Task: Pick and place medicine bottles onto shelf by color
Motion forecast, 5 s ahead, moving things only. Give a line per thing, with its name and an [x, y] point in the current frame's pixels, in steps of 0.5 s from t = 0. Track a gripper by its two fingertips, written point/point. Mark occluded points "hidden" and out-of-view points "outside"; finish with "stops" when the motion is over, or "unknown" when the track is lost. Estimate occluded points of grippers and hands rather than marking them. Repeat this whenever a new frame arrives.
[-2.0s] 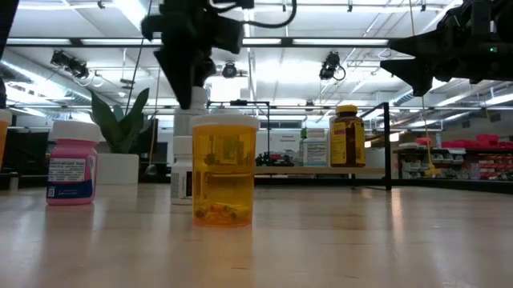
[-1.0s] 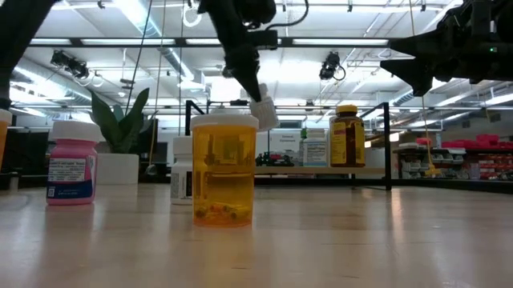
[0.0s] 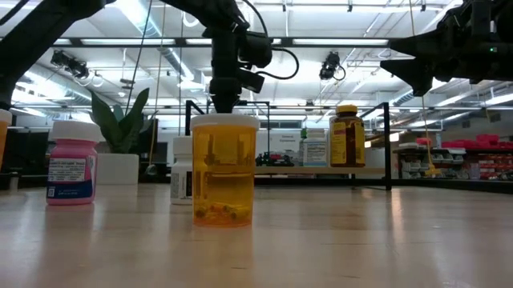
robot's left gripper: [226, 130]/[226, 131] [216, 137]/[214, 137] [220, 137]/[219, 138] [221, 131]/[219, 133] [230, 98]/[229, 98] [218, 80]/[214, 73] [163, 82]/[154, 74] [153, 79]/[144, 73] [148, 76]/[139, 70] [148, 79]/[137, 74] [116, 75]/[105, 68]

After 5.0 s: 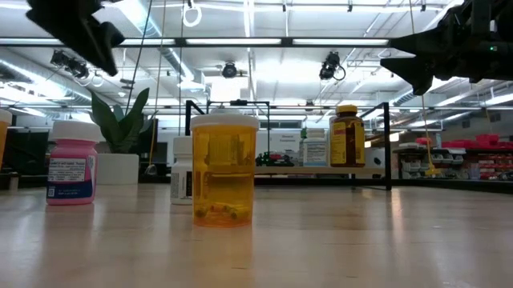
robot's left gripper: [116, 75]/[105, 68] [93, 84]/[70, 66] [77, 112]/[44, 100] [72, 127]/[37, 120] [69, 127]/[37, 121] [58, 129]/[21, 122] [48, 129]/[12, 122] [52, 134]/[17, 129] [76, 127]/[43, 117] [81, 152]/[43, 148] [98, 159]/[68, 157]

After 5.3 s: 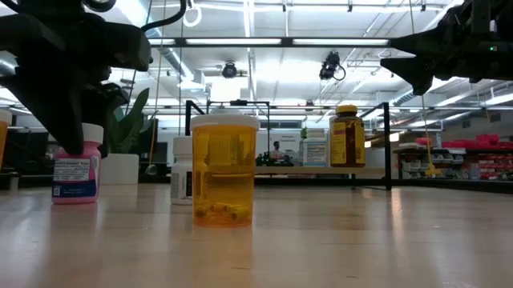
pink medicine bottle: [78, 163] [85, 161] [126, 147] [167, 134] hidden [258, 122] [269, 126] [263, 138] [259, 146] [256, 149] [256, 149]
robot's left gripper: [104, 159]/[82, 156] [100, 159]/[85, 158] [145, 145]/[136, 144] [178, 132]/[174, 130] [225, 122]/[224, 121] [262, 117]/[266, 116] [272, 122]/[276, 123] [265, 136]/[270, 137] [263, 144]/[268, 145] [261, 144]/[267, 146] [268, 134]/[271, 140]

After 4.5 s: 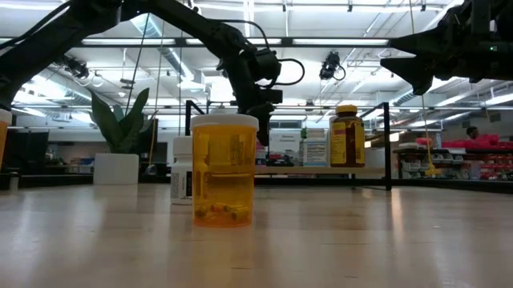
robot's left gripper: [261, 144]/[267, 146] [269, 132]/[272, 137] [282, 94]/[284, 95] [265, 109]/[263, 110] [227, 92]/[224, 92] [196, 84]/[192, 81] [142, 88]/[127, 77] [89, 67]/[57, 30] [1, 67]/outside outside outside

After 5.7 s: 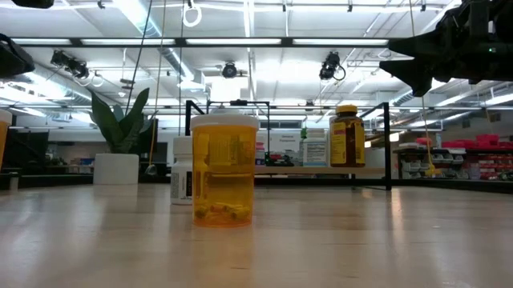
orange pill bottle with white cap: [0, 166] [0, 166] [0, 166] [0, 166] [4, 166] [18, 161] [48, 147] [94, 129] [132, 123] [166, 126] [198, 120]
robot's left gripper: outside outside [23, 188]/outside [16, 192]/outside [27, 193]/outside [45, 192]/outside [73, 165]/[37, 165] [114, 151]/[89, 150] [148, 140]/[130, 140] [181, 139]/[167, 141] [210, 134]/[200, 135]

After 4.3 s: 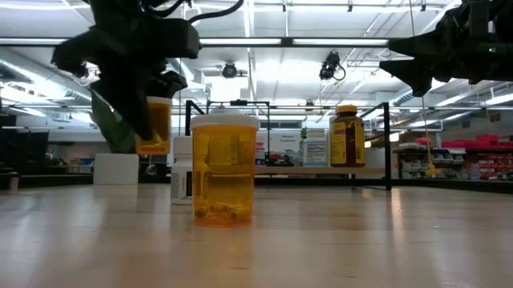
orange pill bottle with white cap: [154, 126] [185, 126] [216, 112] [246, 97] [272, 96] [283, 118] [281, 134] [278, 146] stops
robot's left gripper: [168, 140]/[152, 141] [198, 137]/[187, 139] [230, 125]/[224, 125] [255, 105]/[255, 105] [280, 101]/[282, 101] [290, 122]/[292, 124] [290, 142]/[293, 143] [283, 152]/[286, 153] stops

